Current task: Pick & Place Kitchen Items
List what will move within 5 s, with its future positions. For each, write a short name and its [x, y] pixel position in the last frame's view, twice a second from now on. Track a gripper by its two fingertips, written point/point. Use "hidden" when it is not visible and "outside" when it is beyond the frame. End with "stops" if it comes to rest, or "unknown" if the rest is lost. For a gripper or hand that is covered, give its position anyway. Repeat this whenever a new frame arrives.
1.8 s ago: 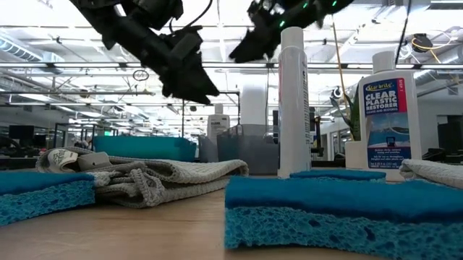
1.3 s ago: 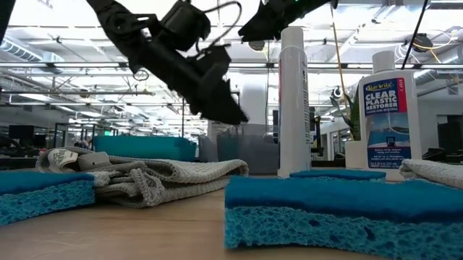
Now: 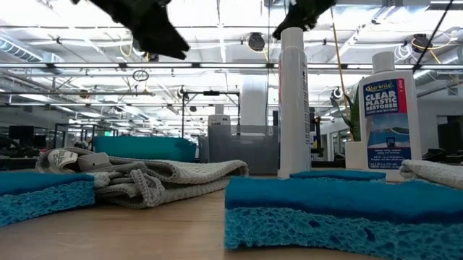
robot's left gripper: [185, 58]/[188, 51] [161, 66]/[164, 56] [161, 69]/[164, 59] [161, 69]/[163, 57] [159, 73]/[161, 60] [159, 73]/[161, 60] [159, 72]/[161, 60] [155, 72]/[153, 52] [35, 96]/outside outside outside
robot's right gripper: [276, 36]/[279, 37] [309, 43]/[312, 44] [329, 65]/[332, 66] [338, 90]/[341, 91] [344, 88]/[347, 89] [346, 87]/[348, 90] [350, 92]/[350, 94] [351, 98]/[351, 98] stops

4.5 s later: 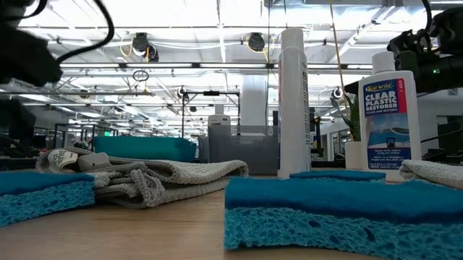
dark teal cloth: hidden hidden hidden hidden hidden hidden [10, 168] [10, 168] [12, 167] [20, 164] [53, 144]
gray knitted towel: [142, 178] [142, 178] [142, 178] [142, 178] [142, 178] [154, 177] [166, 176] stops
blue sponge: [30, 196] [30, 196] [30, 196] [30, 196] [30, 196] [41, 195] [52, 195] stops
robot's left gripper: outside outside outside outside outside outside outside outside outside outside [14, 174]/[13, 174]

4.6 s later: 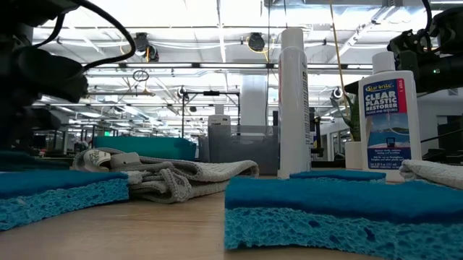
dark teal cloth: [22, 163] [61, 140] [100, 116] [140, 92] [158, 116] [175, 133] [178, 132] [171, 139] hidden hidden hidden
robot's left gripper: outside [27, 158]/[26, 158] [98, 80]/[98, 80] [126, 72]/[127, 72] [157, 100]/[158, 100] [166, 127]/[167, 126] [176, 115]/[177, 115] [147, 138]/[148, 138] [137, 141]/[152, 138] [144, 99]/[160, 91] [141, 60]/[151, 46]

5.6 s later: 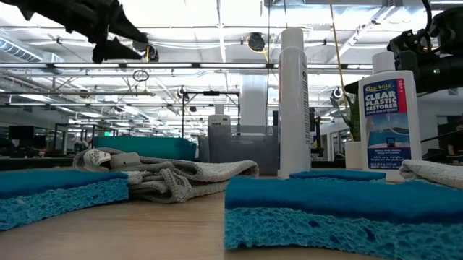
robot's left gripper: [142, 58]/[148, 42] [140, 57]/[143, 44] [139, 61]/[142, 42] [145, 73]/[145, 52] [167, 67]/[161, 43] [201, 35]/[189, 9] [263, 26]/[260, 0] [291, 50]/[294, 27] [293, 50]/[297, 29] stops

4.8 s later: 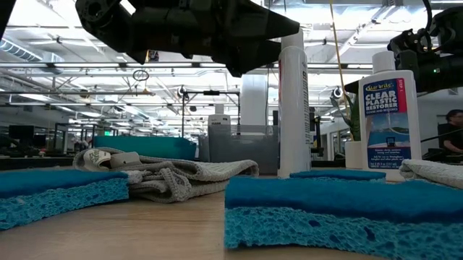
robot's left gripper: [294, 48]/[296, 27] [294, 46]/[296, 26] [295, 44]/[297, 22] [309, 57]/[315, 37] [311, 50]/[314, 28] [312, 45]/[314, 23] [312, 45]/[314, 22] [312, 40]/[313, 29] [312, 39]/[313, 30] [311, 44]/[312, 35] [310, 47]/[312, 38]

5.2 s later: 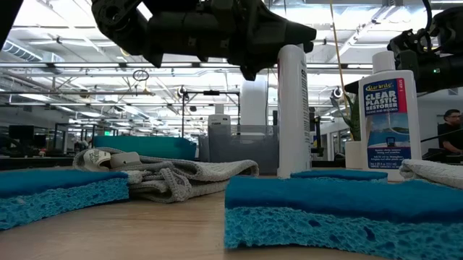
white cleaner bottle: [294, 105] [290, 99] [274, 86] [251, 67] [234, 60] [225, 72] [219, 86] [217, 104] [220, 120] [223, 127] [224, 131]
robot's left gripper: [311, 47]/[312, 38] [306, 34]/[308, 24] [296, 29]/[298, 20] [265, 14]/[270, 8] [237, 23]/[244, 20] [228, 39]/[235, 37] [219, 58]/[226, 56] [219, 78]/[226, 77] [223, 96]/[230, 95] [227, 101]/[233, 100] [231, 109]/[237, 108]

